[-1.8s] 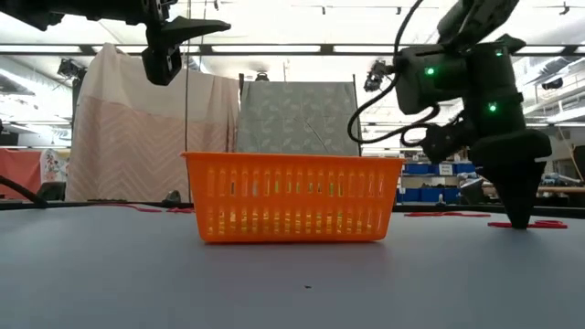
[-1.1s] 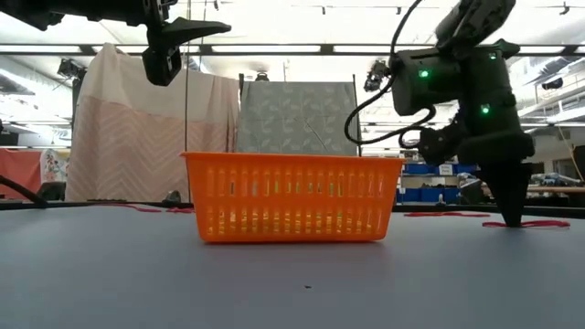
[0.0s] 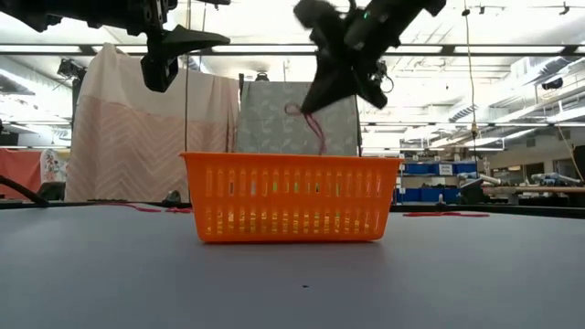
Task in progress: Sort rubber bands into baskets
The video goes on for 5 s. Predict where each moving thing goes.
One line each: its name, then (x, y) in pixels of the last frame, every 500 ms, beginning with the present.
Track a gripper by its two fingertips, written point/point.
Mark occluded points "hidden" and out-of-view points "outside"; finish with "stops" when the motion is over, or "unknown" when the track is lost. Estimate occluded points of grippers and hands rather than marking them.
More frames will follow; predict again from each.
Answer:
red rubber band: (309, 126) (308, 159) hidden hidden hidden hidden hidden hidden hidden hidden hidden
red rubber band: (432, 215) (432, 215) (432, 215) (432, 215) (432, 215) (413, 187) (380, 141) (347, 95) (311, 136) (317, 140) hidden
robot's left gripper: (230, 39)/(230, 2) (230, 40)/(230, 3) (230, 35)/outside (237, 40)/(238, 5) (252, 70)/(258, 46) (253, 79)/(258, 57) (251, 86)/(255, 66) (250, 88)/(254, 68) stops
robot's right gripper: (304, 110)/(304, 110) (301, 133)/(316, 144) (380, 144)/(409, 147) (392, 180)/(419, 182) (394, 216)/(417, 215) (402, 225)/(406, 224) (388, 146)/(389, 146) (334, 58)/(334, 58) (303, 110)/(303, 110) (314, 118)/(315, 119) (302, 106)/(318, 127)

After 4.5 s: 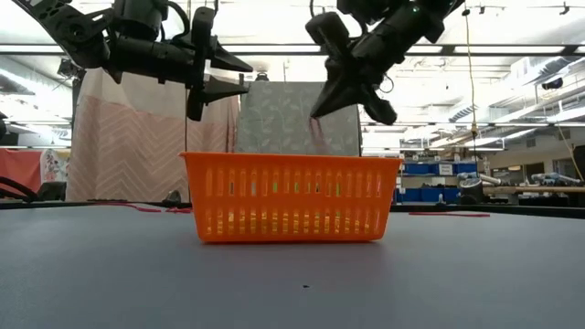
red rubber band: (451, 215) (451, 215) (451, 215) (451, 215) (451, 215) (451, 215) (439, 187) (391, 146) (325, 144) hidden hidden
robot's left gripper: (250, 89)/(254, 70) (249, 91)/(254, 72) (247, 99)/(253, 80) (247, 100)/(253, 81) (246, 103)/(252, 84) stops
robot's right gripper: (314, 118)/(315, 119) (302, 106)/(318, 127) (417, 180)/(441, 179) (446, 204)/(474, 203) (458, 217)/(486, 216) (468, 222)/(483, 221) (450, 195)/(450, 195) (375, 92)/(375, 92) (309, 61)/(309, 62) (313, 171)/(313, 171) (304, 162)/(307, 165)

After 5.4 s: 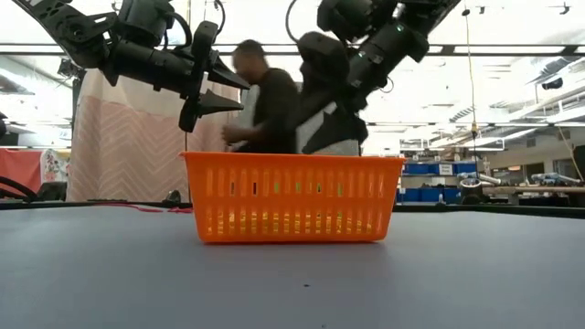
red rubber band: (184, 210) (184, 210) (184, 210) (186, 208) (191, 205) (230, 142) (279, 122) (306, 141) (316, 146) hidden hidden
robot's left gripper: (245, 106)/(251, 87) (203, 153)/(213, 145) (185, 205)/(193, 206) (180, 221)/(187, 223) (189, 218)/(189, 218) (238, 122)/(238, 121) (329, 63)/(329, 63) (292, 150)/(292, 150) (306, 142)/(311, 128) (207, 168)/(214, 164) (151, 200)/(164, 201)
robot's right gripper: (288, 132)/(305, 155) (273, 87)/(291, 113) (297, 18)/(310, 48) (302, 23)/(317, 50) (298, 18)/(313, 49) outside/(333, 8) outside outside/(357, 15) outside/(356, 17) outside/(356, 20) (337, 13)/(354, 38)

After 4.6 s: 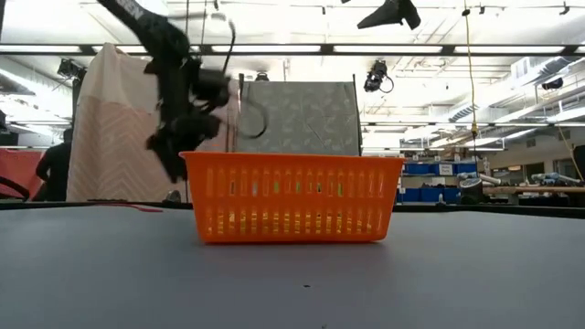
red rubber band: (129, 207) (129, 207) (124, 208) (208, 160) (307, 104) (330, 118) hidden hidden hidden hidden hidden
robot's left gripper: (177, 182)/(187, 179) (143, 207)/(155, 209) (136, 215)/(137, 215) (209, 166)/(209, 166) (325, 66)/(325, 66) (328, 88)/(328, 88) (304, 155)/(304, 155) (304, 145)/(313, 126) (141, 103)/(111, 62) outside outside
robot's right gripper: (340, 2)/(356, 27) (337, 13)/(354, 38) (335, 8)/(352, 35) (335, 8)/(352, 34) (337, 14)/(353, 38) (339, 20)/(355, 41) (340, 21)/(355, 42) outside/(344, 18) outside outside/(327, 4) outside/(325, 29)

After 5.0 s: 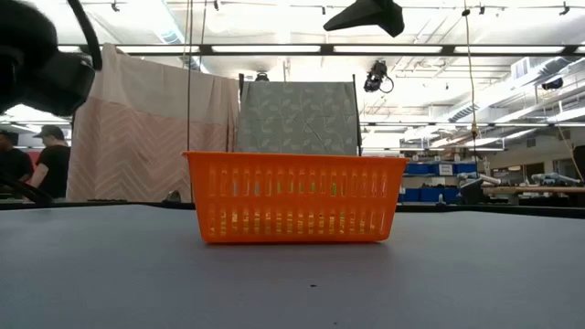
red rubber band: hidden hidden hidden hidden (281, 79) (303, 119) (333, 142) (346, 140) (303, 143) (304, 159) hidden
robot's left gripper: outside outside outside (115, 85)/(115, 85) (310, 34)/(310, 34) (318, 100)/(318, 100) (356, 127)/(356, 126) (357, 113)/(357, 113) (309, 121)/(309, 121) (314, 140)/(318, 136) (220, 142)/(222, 125)
robot's right gripper: outside/(325, 28) outside/(326, 32) outside/(328, 36) outside/(318, 14) outside outside outside outside outside stops

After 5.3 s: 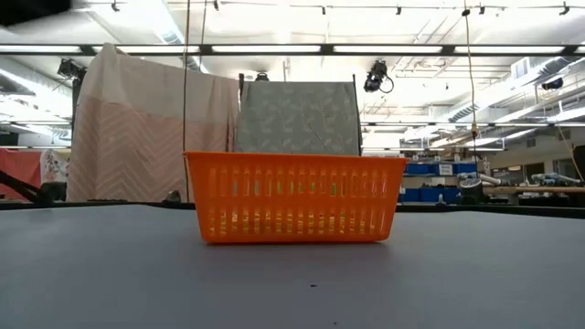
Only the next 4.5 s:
red rubber band: hidden hidden hidden hidden (184, 75) (265, 71) (326, 97) (322, 131) (308, 147) hidden
robot's left gripper: outside outside outside outside (93, 93)/(93, 93) (268, 36)/(268, 36) (323, 72)/(323, 72) (329, 97)/(329, 97) (312, 129)/(312, 129) (310, 135)/(322, 122)

